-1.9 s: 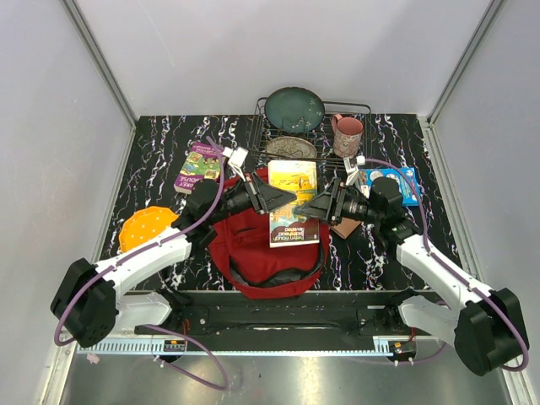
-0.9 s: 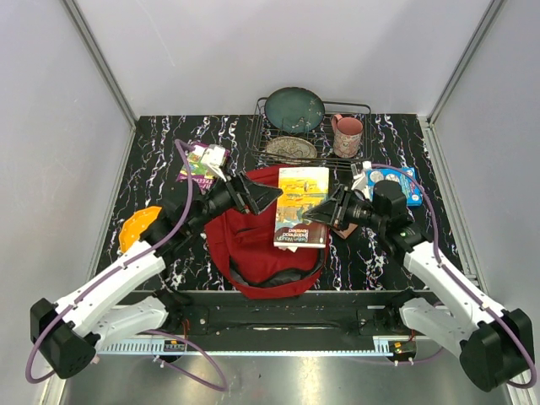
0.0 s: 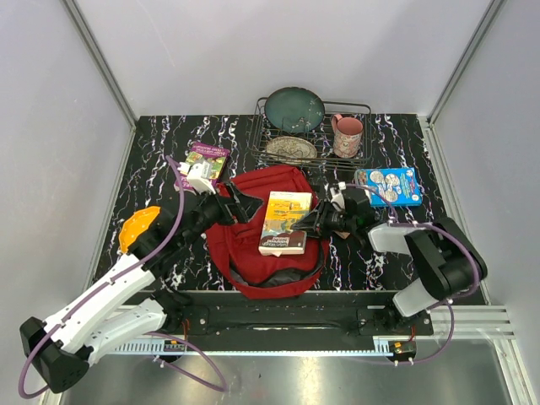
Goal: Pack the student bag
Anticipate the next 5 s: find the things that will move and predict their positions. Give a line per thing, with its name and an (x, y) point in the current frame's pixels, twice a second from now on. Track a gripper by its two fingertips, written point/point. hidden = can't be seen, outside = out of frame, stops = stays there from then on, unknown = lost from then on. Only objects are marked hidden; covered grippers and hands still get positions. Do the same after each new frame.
yellow paperback book: (285, 223) (290, 202) (289, 199) (291, 199) (285, 199) (269, 197) (254, 188) (251, 190) (249, 187) (251, 192) (291, 192)
left gripper: (263, 201)/(255, 210) (266, 199)/(259, 209) (280, 191)/(275, 197) (281, 191)/(276, 196) (279, 194)/(274, 198) (265, 192)/(260, 197) (250, 183)/(246, 188) (248, 185)/(244, 190) (246, 183)/(241, 188) (247, 188)/(243, 193) (252, 197)/(244, 208)
right gripper: (291, 226)/(299, 230) (296, 209)/(303, 214) (297, 206)/(304, 210) (299, 208)/(306, 212) (297, 208)/(304, 212) (297, 203)/(303, 212) (292, 214)/(300, 230) (272, 210)/(278, 226) (268, 208)/(276, 218) (264, 210)/(273, 218) (293, 211)/(301, 219)

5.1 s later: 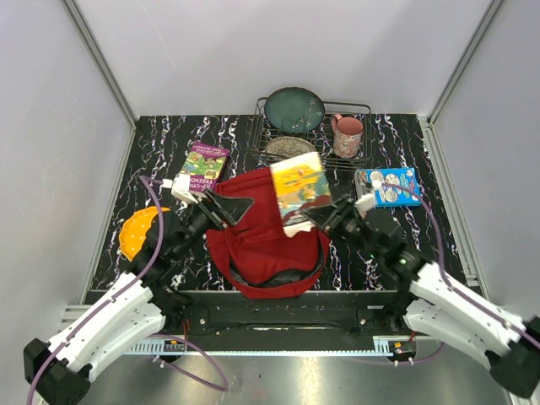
yellow paperback book: (302, 192) (370, 208) (384, 216) (370, 223) (342, 235) (310, 251) (294, 260) (294, 259) (289, 254) (280, 250) (285, 238)
red backpack: (267, 232) (267, 232) (267, 232) (269, 233) (274, 233) stops
left gripper: (254, 200)/(244, 213) (288, 240)/(278, 260) (290, 258)/(282, 270) (282, 247)/(276, 251) (279, 216)/(274, 220) (274, 207)/(269, 211) (270, 207)/(265, 210) (272, 214)/(267, 217) (272, 220)/(267, 223) (265, 223)/(260, 225) (264, 225)/(259, 227)
right gripper: (302, 212)/(309, 219) (362, 228)/(368, 240) (375, 234)/(381, 247) (366, 240)/(373, 251) (348, 254)/(356, 262) (323, 268)/(332, 273) (303, 269)/(311, 274) (304, 258)/(316, 269) (297, 253)/(314, 269) (288, 258)/(299, 268) (294, 246)/(304, 258)

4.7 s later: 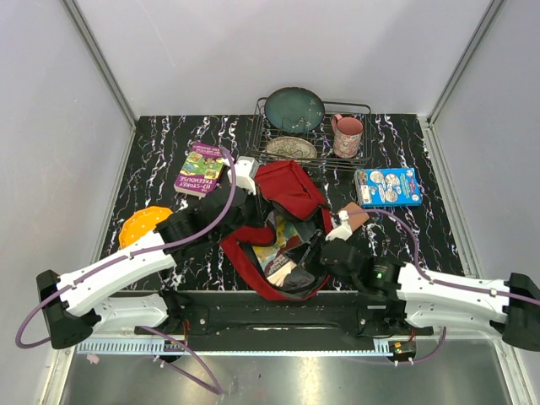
yellow paperback book: (280, 247) (289, 230) hidden hidden hidden hidden hidden hidden hidden hidden hidden
red backpack: (276, 230) (279, 233) (275, 231) (265, 232) stops
left gripper: (265, 223)/(260, 225) (263, 226)/(258, 229) (262, 224)/(257, 227) (259, 221)/(253, 224) (256, 219)/(251, 222) (256, 221)/(251, 222) (254, 221)/(249, 223) (275, 212)/(259, 223) (260, 193)/(244, 214) (206, 149)/(211, 174) (179, 130)/(193, 155)
right gripper: (287, 253)/(299, 264) (299, 239)/(309, 252) (290, 233)/(297, 241) (280, 230)/(285, 238) (276, 225)/(280, 240) (276, 216)/(282, 237) (287, 206)/(287, 230) (315, 210)/(312, 232) (336, 201)/(340, 217) (301, 160)/(301, 181) (245, 125)/(241, 153)

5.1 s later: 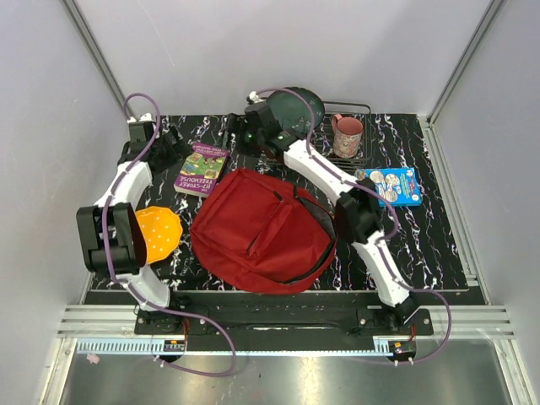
purple paperback book: (202, 170) (202, 170) (202, 170) (207, 170) (208, 169) (204, 151) (225, 157) (264, 220) (276, 238) stops
left gripper: (175, 128)/(191, 153) (176, 137)/(195, 158) (178, 148)/(196, 169) (192, 171)/(191, 180) (198, 173)/(190, 180) (193, 152)/(186, 160) (206, 166)/(195, 175) (245, 222)/(237, 228) (248, 231)/(235, 239) (256, 237)/(245, 244) (260, 245)/(251, 248)
right gripper: (229, 117)/(224, 147) (223, 132)/(219, 159) (219, 146)/(215, 172) (223, 149)/(221, 175) (221, 149)/(219, 175) (222, 129)/(221, 159) (254, 148)/(245, 175) (284, 221)/(295, 229) (287, 236)/(303, 245) (286, 244)/(301, 249) (282, 247)/(296, 253)

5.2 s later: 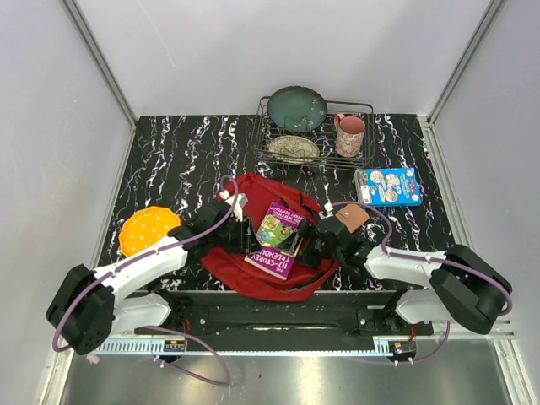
purple paperback book: (278, 240) (282, 240) (285, 238) (285, 237) (286, 235) (284, 234) (277, 235) (273, 230) (266, 219) (260, 222) (253, 214)
left gripper: (261, 248)/(252, 251) (264, 248)/(255, 252) (268, 249)/(258, 252) (269, 249)/(259, 252) (272, 248)/(262, 253) (272, 250)/(262, 254) (267, 252)/(258, 256) (267, 243)/(257, 248) (266, 215)/(256, 225) (262, 205)/(256, 212) (253, 196)/(247, 203)
right gripper: (279, 247)/(294, 254) (282, 247)/(295, 254) (284, 246)/(297, 252) (284, 245)/(297, 252) (285, 242)/(298, 250) (285, 241)/(297, 248) (283, 242)/(295, 247) (281, 238)/(292, 244) (275, 229)/(284, 233) (273, 230)/(282, 234) (278, 223)/(287, 228)

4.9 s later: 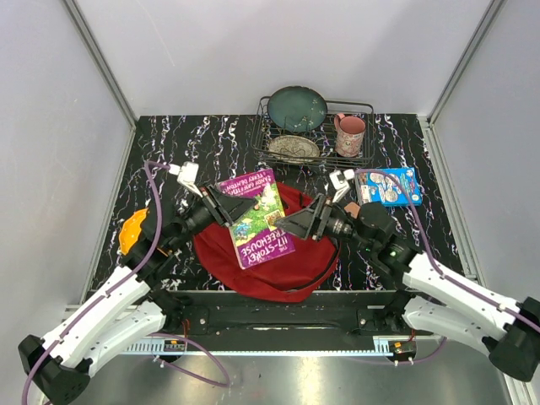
purple paperback book: (256, 219) (244, 200) (250, 198) (256, 199) (359, 199) (390, 217) (395, 221) (396, 223) (384, 228) (338, 245) (294, 249)
left gripper: (257, 201)/(251, 208) (241, 184)/(236, 192) (248, 182)/(243, 190) (255, 184)/(249, 191) (278, 222)/(265, 237) (317, 239)/(307, 267) (331, 252)/(319, 274) (329, 259)/(318, 275) (312, 253)/(305, 258) (277, 220)/(271, 224) (266, 226)/(261, 229)
right gripper: (275, 223)/(283, 228) (286, 222)/(295, 230) (274, 216)/(285, 229) (268, 214)/(279, 223) (357, 216)/(364, 230) (386, 232)/(390, 245) (390, 236)/(395, 250) (392, 238)/(396, 251) (382, 241)/(388, 255) (346, 256)/(356, 264) (301, 253)/(311, 261)

